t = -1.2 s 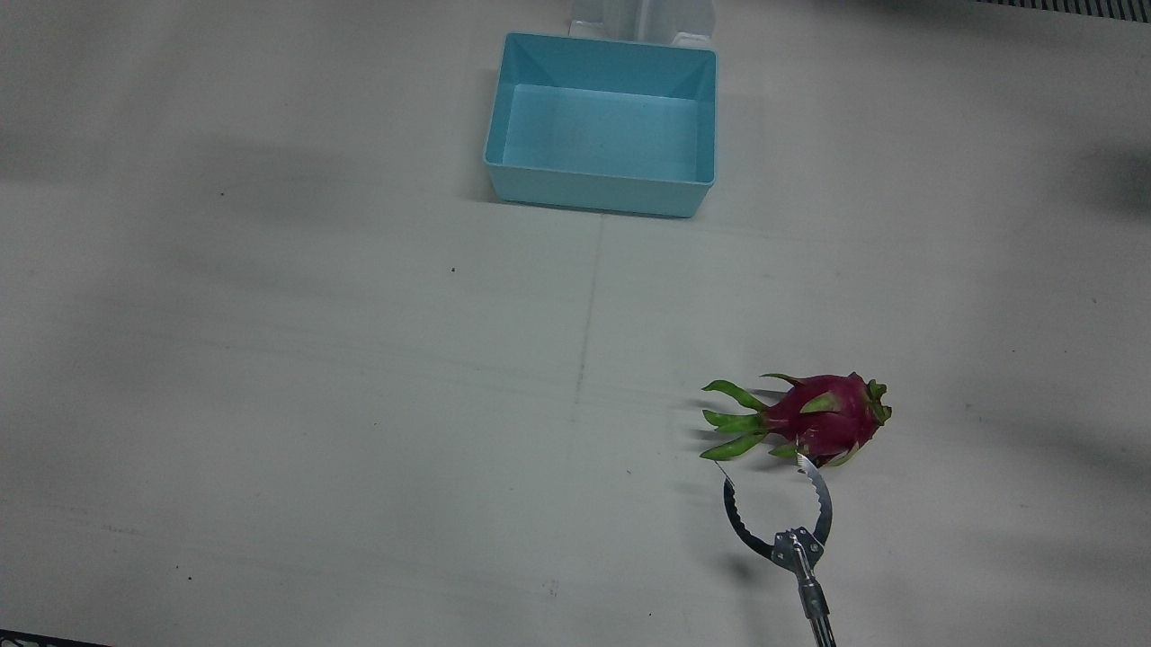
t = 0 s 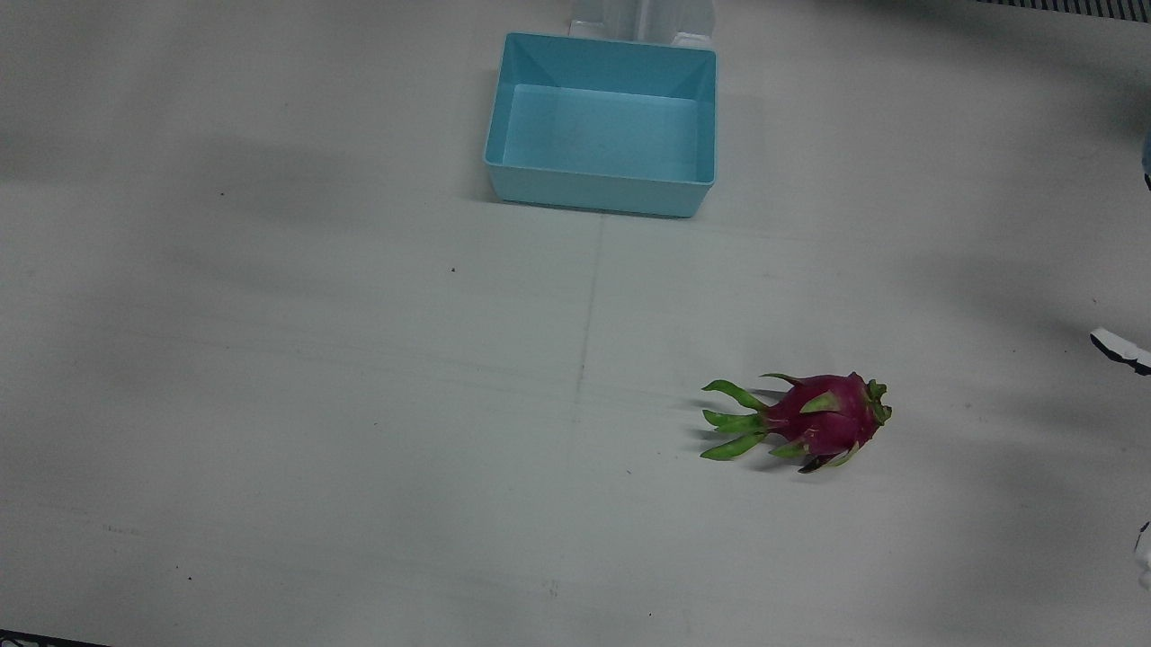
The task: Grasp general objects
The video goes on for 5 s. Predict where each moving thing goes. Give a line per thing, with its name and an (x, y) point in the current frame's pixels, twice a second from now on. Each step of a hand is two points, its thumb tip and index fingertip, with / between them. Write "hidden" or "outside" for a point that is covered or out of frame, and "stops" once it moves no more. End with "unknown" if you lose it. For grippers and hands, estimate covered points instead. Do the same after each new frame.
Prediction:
pink dragon fruit: (813, 419) (813, 419) (813, 419) (812, 420) (810, 421) (806, 416) (797, 401) (788, 385) (763, 353) (713, 286) (651, 173)
white robot hand: (1093, 334)/(1137, 561) (997, 347)/(1016, 531) (900, 360)/(895, 500) (867, 368)/(852, 498) (850, 375)/(830, 504) (836, 373)/(814, 496) (825, 357)/(807, 468) (814, 340)/(801, 441) (794, 310)/(777, 403) (755, 248)/(723, 338) (696, 146)/(650, 223)

